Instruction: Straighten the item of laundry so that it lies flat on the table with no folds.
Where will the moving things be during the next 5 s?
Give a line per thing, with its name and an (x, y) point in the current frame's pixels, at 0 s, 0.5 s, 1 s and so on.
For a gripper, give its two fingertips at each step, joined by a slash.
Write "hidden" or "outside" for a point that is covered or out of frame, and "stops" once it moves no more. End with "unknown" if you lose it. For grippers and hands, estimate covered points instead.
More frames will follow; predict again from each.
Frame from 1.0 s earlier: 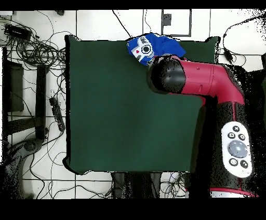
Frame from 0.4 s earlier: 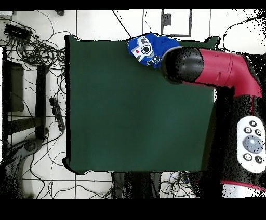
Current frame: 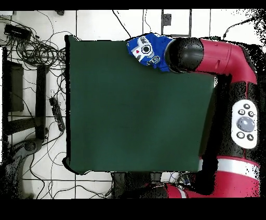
gripper: (179, 51)/(189, 53) (172, 53)/(181, 55) (164, 52)/(173, 54) (163, 49)/(171, 50) (164, 48)/(172, 49) (165, 49)/(173, 51) (167, 57)/(175, 57) (174, 55)/(183, 55) (177, 48)/(187, 48) (176, 49)/(185, 50) (176, 45)/(185, 46)

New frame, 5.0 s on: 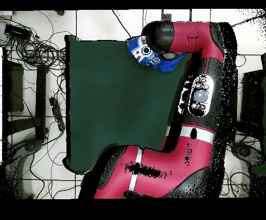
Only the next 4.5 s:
blue printed shirt: (157, 53) (157, 53) (157, 53) (157, 52) (160, 51) (165, 47) (169, 44) (168, 46) (167, 48) (167, 50)
gripper: (176, 46)/(185, 47) (175, 42)/(184, 42) (171, 51)/(180, 52) (171, 54)/(179, 55) (178, 48)/(186, 50) (186, 42)/(193, 46) (192, 44)/(192, 44) (188, 50)/(188, 50) (178, 65)/(178, 65) (177, 74)/(177, 74)

